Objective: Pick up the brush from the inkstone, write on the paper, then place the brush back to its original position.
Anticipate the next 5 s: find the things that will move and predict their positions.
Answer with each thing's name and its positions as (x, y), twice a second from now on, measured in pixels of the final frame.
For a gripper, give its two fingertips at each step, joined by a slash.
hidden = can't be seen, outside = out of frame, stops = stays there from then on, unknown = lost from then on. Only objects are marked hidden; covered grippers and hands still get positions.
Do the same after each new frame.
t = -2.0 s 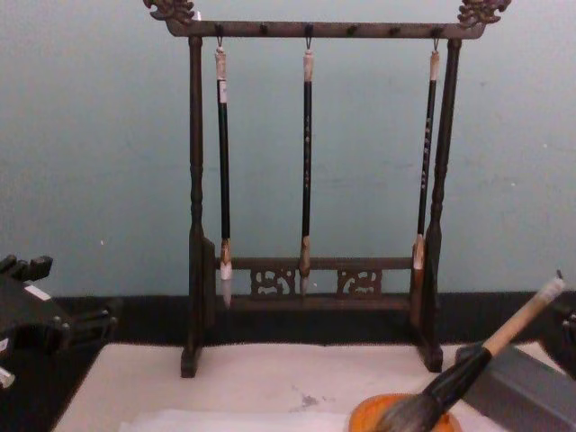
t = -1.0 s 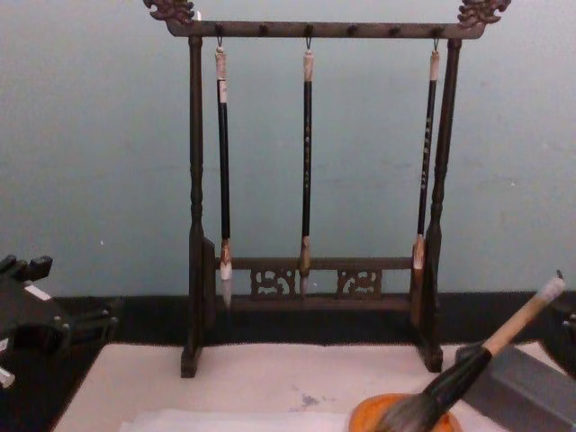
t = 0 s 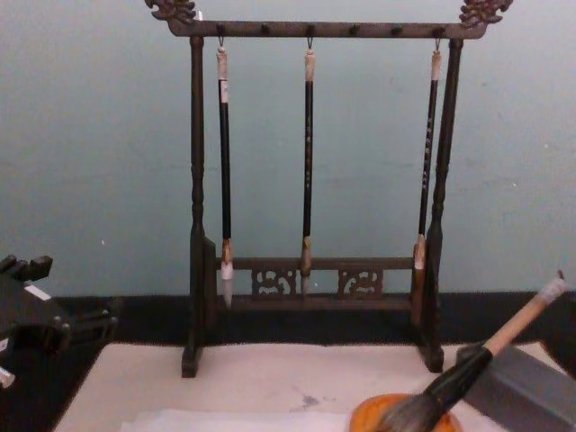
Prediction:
large calligraphy brush: (463, 366) (463, 366) (463, 366) (463, 366) (463, 366) (463, 366) (463, 366) (463, 366) (465, 364) (461, 347) (443, 327)
robot's right gripper: (574, 300)/outside outside (572, 290)/outside (532, 268)/(560, 324) (522, 270)/(547, 326) (522, 269)/(545, 323) (526, 281)/(540, 312) (534, 292)/(538, 302) (535, 288)/(539, 298) (531, 262)/(535, 273) (495, 209)/(501, 217)

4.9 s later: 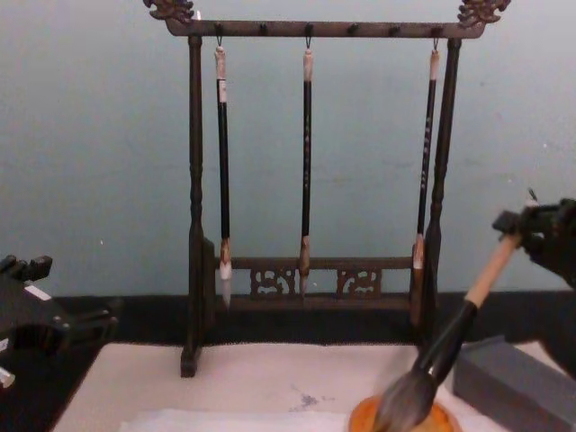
large calligraphy brush: (453, 329) (405, 318) (364, 337) (345, 328) (338, 323) (338, 324) (320, 324) (322, 333) (324, 343) (329, 334) (288, 331)
robot's right gripper: (506, 220)/(511, 229) (424, 182)/(430, 188) (357, 200)/(367, 200) (317, 171)/(328, 168) (314, 175)/(325, 170) (314, 176)/(324, 171) (293, 175)/(304, 170) (255, 189)/(267, 185) (287, 208)/(298, 202) (309, 197)/(319, 191) (268, 159)/(279, 155)

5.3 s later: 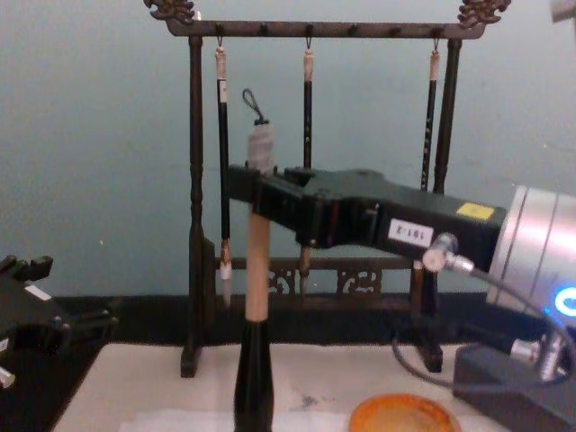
large calligraphy brush: (256, 331) (277, 345) (315, 347) (328, 329) (340, 266) (406, 222) (469, 267) (475, 265) (484, 278) (510, 284) (483, 316)
robot's right gripper: (236, 172)/(248, 168) (248, 207)/(260, 202) (293, 206)/(304, 201) (309, 190)/(320, 185) (358, 117)/(368, 118) (489, 87)/(495, 97) (559, 149)/(564, 161) (566, 149)/(570, 160) (570, 167)/(574, 179) outside (559, 228)/(563, 239)

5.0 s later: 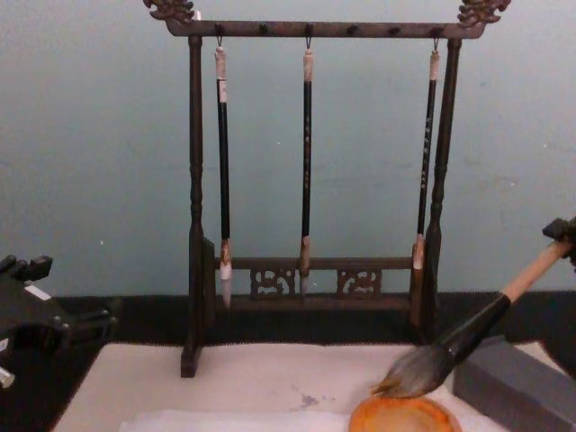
large calligraphy brush: (483, 316) (485, 337) (482, 348) (480, 358) (478, 362) (477, 363) (473, 358) (469, 353) stops
robot's right gripper: (559, 228)/(563, 239) (557, 264)/(560, 276) (556, 278)/(560, 290) (553, 277)/(557, 288) (551, 280)/(555, 290) (551, 279)/(555, 289) (544, 275)/(548, 286) (541, 272)/(545, 283) (539, 274)/(543, 284) (539, 275)/(543, 286) (531, 263)/(546, 296)

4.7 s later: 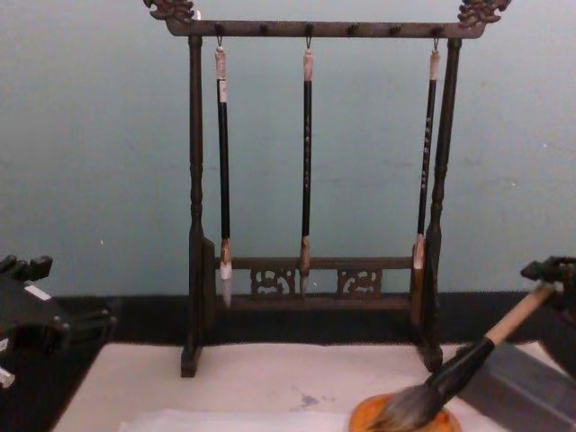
robot's right gripper: (536, 271)/(544, 289) (529, 257)/(548, 301) (530, 249)/(556, 307) outside (562, 208)/outside (529, 301)/outside (529, 335)/outside (531, 346)/outside stops

